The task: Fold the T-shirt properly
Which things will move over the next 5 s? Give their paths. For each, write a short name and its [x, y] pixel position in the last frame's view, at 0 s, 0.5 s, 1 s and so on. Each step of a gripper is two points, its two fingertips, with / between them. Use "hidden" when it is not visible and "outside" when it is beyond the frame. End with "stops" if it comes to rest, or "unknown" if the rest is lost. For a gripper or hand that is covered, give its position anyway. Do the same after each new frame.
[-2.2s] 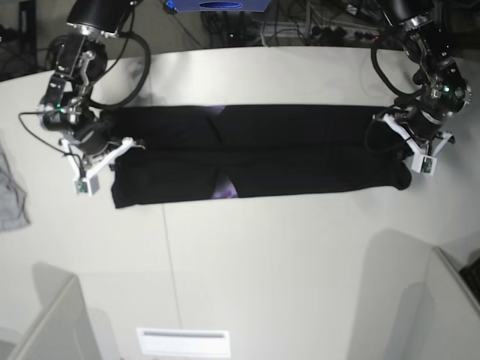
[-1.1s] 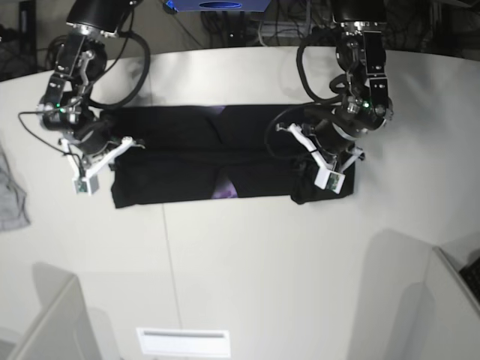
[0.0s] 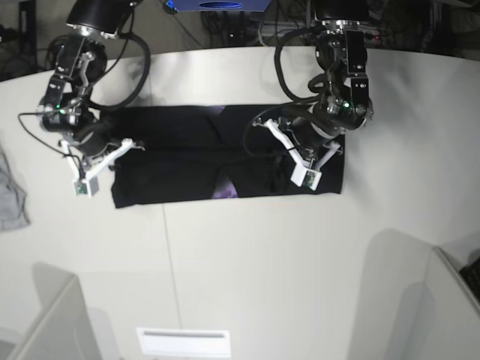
robot's left gripper: [270, 160]/[266, 159] [263, 164]/[260, 163] [263, 162]/[259, 161] [265, 163]/[257, 160] [255, 163]/[234, 155] [275, 176]/[270, 175] [419, 141]/[419, 141] [426, 129]/[426, 129] [405, 126]/[405, 126] [382, 124]/[382, 124] [354, 143]/[354, 143]
robot's right gripper: [120, 172]/[120, 172] [120, 170]/[120, 170] [120, 171]/[120, 171] [120, 171]/[120, 171] [120, 171]/[120, 171] [120, 171]/[120, 171] [140, 185]/[122, 179] [109, 181]/[96, 167] [129, 177]/[112, 166] [146, 173]/[129, 163] [144, 165]/[136, 161]

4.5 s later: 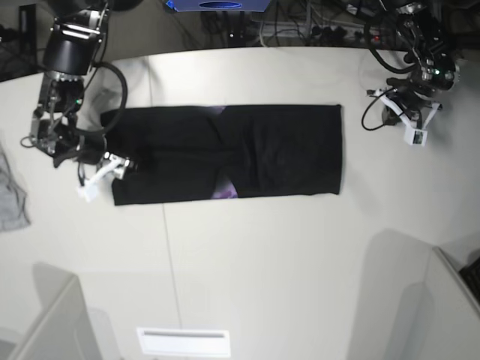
black T-shirt with sun print: [224, 152] [227, 152] [232, 153] [238, 155] [249, 156] [268, 154] [272, 154] [276, 153] [281, 151] stops
robot's left gripper: [382, 124]/[382, 124] [354, 143]/[354, 143] [338, 148]/[338, 148] [317, 145]/[317, 145] [310, 144]/[310, 144] [326, 145]/[326, 145] [328, 143]/[328, 143] [332, 138]/[332, 138] [354, 133]/[354, 133] [398, 104]/[398, 104] [412, 92]/[412, 92]
robot's right gripper: [146, 173]/[129, 163] [144, 165]/[136, 161] [144, 168]/[141, 167] [175, 178]/[172, 177] [217, 182]/[213, 182] [264, 177]/[261, 177] [266, 190]/[262, 189] [287, 181]/[283, 181] [306, 173]/[302, 173] [304, 172]/[300, 172] [315, 166]/[302, 166]

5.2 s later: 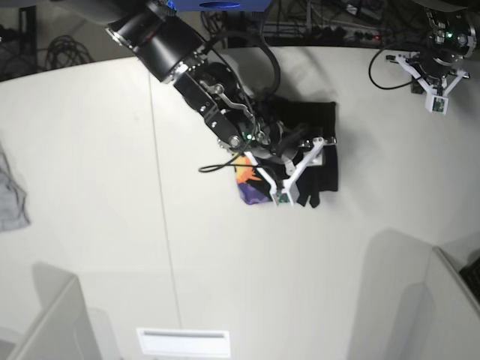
black T-shirt with sun print: [283, 151] [286, 151] [289, 151] [291, 150] [292, 148] [293, 148] [293, 148] [293, 148] [295, 146] [292, 142] [288, 138]
robot's left gripper: [412, 92]/[412, 92] [412, 92]/[412, 92] [413, 92]/[413, 92] [412, 92]/[412, 92] [412, 93]/[412, 93] [396, 110]/[396, 110] [394, 149]/[361, 147] [355, 152]/[326, 156] [338, 154]/[317, 159] [323, 148]/[319, 148] [315, 155]/[310, 153]
robot's right gripper: [320, 166]/[298, 167] [343, 158]/[314, 163] [348, 154]/[321, 163] [363, 150]/[338, 165] [404, 168]/[383, 190] [268, 182]/[268, 182] [194, 159]/[194, 159] [172, 155]/[172, 155] [173, 151]/[173, 151] [142, 146]/[142, 146] [126, 125]/[126, 125]

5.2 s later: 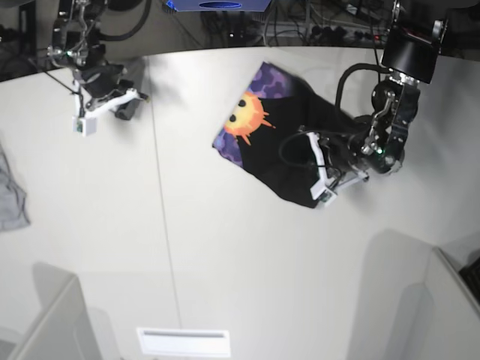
black T-shirt with sun print: [287, 137] [268, 128] [255, 123] [254, 129] [251, 135] [251, 138] [251, 138] [251, 140] [262, 145] [256, 147] [253, 147]
robot's left gripper: [306, 157]/[302, 154] [273, 156]/[270, 151] [251, 154]/[250, 148] [240, 155]/[241, 149] [241, 163]/[241, 157] [241, 160]/[242, 155] [242, 161]/[242, 155] [242, 178]/[243, 151] [264, 202]/[261, 169] [241, 198]/[238, 166] [241, 216]/[239, 182]
robot's right gripper: [127, 122]/[126, 122] [97, 106]/[97, 106] [93, 95]/[93, 95] [96, 99]/[96, 99] [101, 102]/[101, 102] [100, 107]/[100, 107] [98, 107]/[98, 107] [102, 103]/[102, 103] [102, 105]/[101, 105] [101, 106]/[101, 106] [101, 110]/[101, 110]

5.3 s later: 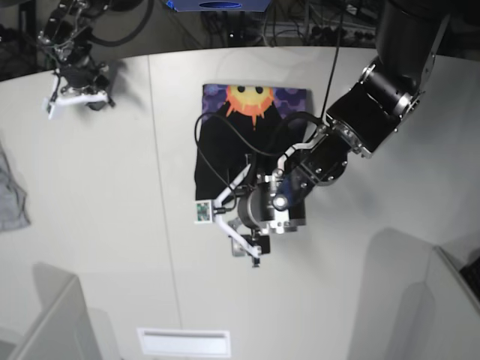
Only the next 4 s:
robot's left gripper: [233, 229]/[231, 192] [300, 220]/[291, 205] [354, 167]/[354, 167] [368, 92]/[367, 92] [362, 34]/[361, 34] outside outside [311, 10]/[311, 10] [316, 10]/[316, 10]
robot's right gripper: [96, 112]/[96, 111] [66, 128]/[66, 128] [60, 111]/[59, 111] [77, 72]/[76, 72] [80, 26]/[80, 26] outside outside outside outside

